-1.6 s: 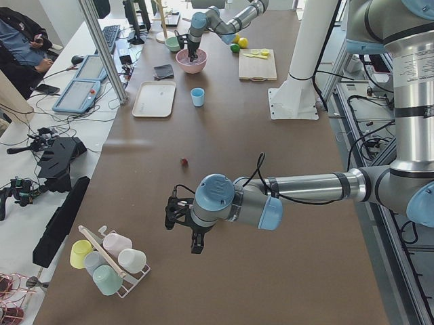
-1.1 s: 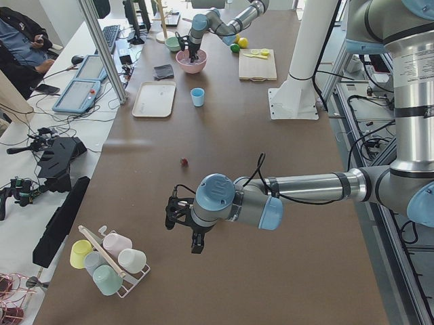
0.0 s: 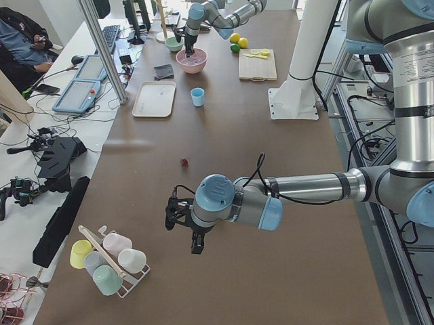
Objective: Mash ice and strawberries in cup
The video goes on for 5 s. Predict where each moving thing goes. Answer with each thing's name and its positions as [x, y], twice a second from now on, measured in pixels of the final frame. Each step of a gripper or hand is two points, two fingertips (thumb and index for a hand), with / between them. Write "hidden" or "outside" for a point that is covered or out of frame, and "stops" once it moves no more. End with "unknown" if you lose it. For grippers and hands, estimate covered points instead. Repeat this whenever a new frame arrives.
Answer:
ice cube: [189, 56] [194, 75] [197, 87] hidden hidden hidden hidden hidden hidden hidden hidden
robot's left gripper: [194, 246]/[197, 220] [194, 245]/[197, 218] [194, 244]/[197, 217] [195, 244]/[197, 217] [191, 236]/[193, 211] [187, 212]/[188, 190] [181, 194]/[184, 175] [180, 188]/[183, 169] [182, 173]/[187, 158] [177, 166]/[181, 152] [179, 167]/[183, 154]
robot's right gripper: [187, 59]/[186, 57] [192, 76]/[191, 73] [198, 94]/[197, 92] [197, 92]/[195, 86] [189, 61]/[187, 55] [193, 27]/[191, 22] [209, 5]/[208, 2] [216, 4]/outside [219, 4]/outside stops

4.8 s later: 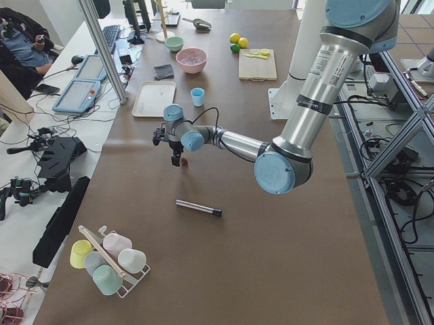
red strawberry: [184, 162] [184, 162] [184, 162] [184, 155] [187, 132] [189, 109] [193, 98] [197, 91] hidden hidden hidden
robot's left gripper: [178, 166]/[182, 153] [179, 167]/[183, 154] [181, 168]/[184, 158] [181, 164]/[183, 160] [178, 141]/[179, 136] [186, 110]/[186, 106] [196, 97]/[195, 93] [197, 95]/[195, 90] [194, 101]/[192, 89] [191, 137]/[190, 124] [179, 187]/[184, 172]

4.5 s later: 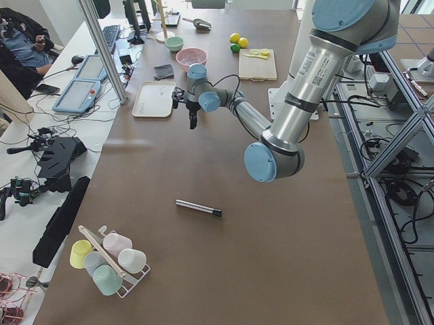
steel muddler with black tip: [199, 208] [199, 208] [199, 208] [199, 208] [199, 209] [198, 207] [189, 193] [159, 147] [147, 110] [164, 86] [181, 62]
hand on the left: [50, 65]/[52, 66] [50, 65]/[52, 66] [50, 65]/[52, 66] [50, 65]/[52, 66] [50, 65]/[52, 66] [50, 65]/[52, 66] [50, 65]/[52, 66] [50, 65]/[52, 66] [47, 68]/[49, 70] [39, 77]/[41, 80] [32, 85]/[33, 89]
robot's left gripper: [191, 136]/[191, 123] [180, 187]/[184, 171] [177, 209]/[183, 194] [182, 210]/[185, 200] [186, 211]/[189, 202] [187, 210]/[189, 204] [179, 196]/[181, 191] [144, 151]/[146, 146] [134, 105]/[137, 101] [166, 67]/[168, 63] [178, 49]/[181, 45]

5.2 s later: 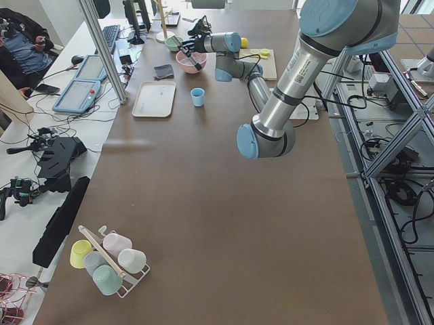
steel muddler with black tip: [187, 53] [190, 61] [192, 69] [193, 71] [194, 74] [194, 76] [193, 76] [192, 77] [190, 78] [190, 75] [189, 73]
hand on the left: [29, 88]/[30, 93] [29, 89]/[30, 93] [29, 89]/[31, 93] [29, 82]/[32, 86] [30, 74]/[33, 78] [29, 67]/[32, 71] [26, 60]/[30, 64] stops
robot's left gripper: [179, 49]/[182, 45] [180, 56]/[183, 52] [185, 67]/[187, 63] [186, 69]/[188, 65] [188, 72]/[190, 69] [190, 72]/[191, 69] [189, 72]/[190, 68] [187, 71]/[188, 68] [186, 75]/[188, 71] [187, 77]/[188, 74] [184, 65]/[186, 61]

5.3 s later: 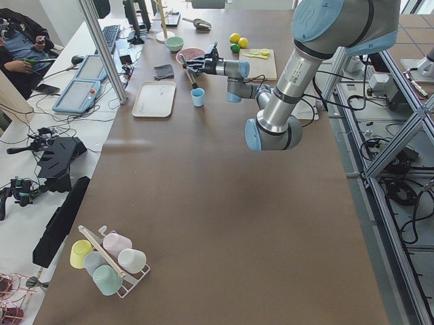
steel muddler with black tip: [189, 72] [190, 80] [190, 73] [189, 77] [187, 90] [187, 113] [192, 141] [196, 169] hidden hidden [207, 192]
robot's left gripper: [183, 67]/[185, 63] [185, 77]/[187, 74] [185, 70]/[187, 67] [181, 63]/[183, 60] [179, 92]/[181, 87] [176, 104]/[176, 100] [176, 125]/[177, 120] [184, 166]/[185, 161] [195, 194]/[197, 188] [176, 200]/[179, 181] [167, 197]/[171, 176]

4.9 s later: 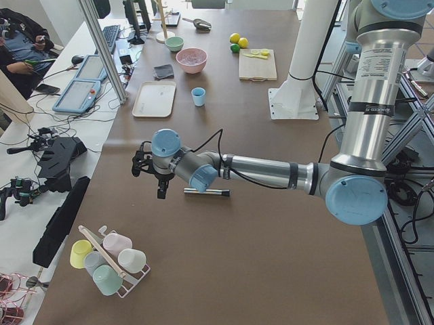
hand on the left: [30, 64]/[33, 68] [31, 63]/[34, 67] [32, 62]/[35, 67] [34, 64]/[37, 68] [35, 66]/[39, 70] [35, 63]/[39, 67] [35, 61]/[39, 65] [35, 56]/[39, 60] [39, 42]/[43, 47] [33, 42]/[38, 46] [26, 43]/[31, 47]
robot's left gripper: [161, 193]/[165, 172] [182, 200]/[186, 178] [179, 200]/[186, 177] [175, 207]/[182, 185] [171, 217]/[178, 194] [176, 228]/[180, 204] [178, 229]/[182, 205] [178, 232]/[181, 208] [178, 229]/[181, 205] [170, 229]/[174, 205] [150, 227]/[155, 204]
robot's right gripper: outside outside outside outside outside outside outside outside outside outside [205, 1]/outside

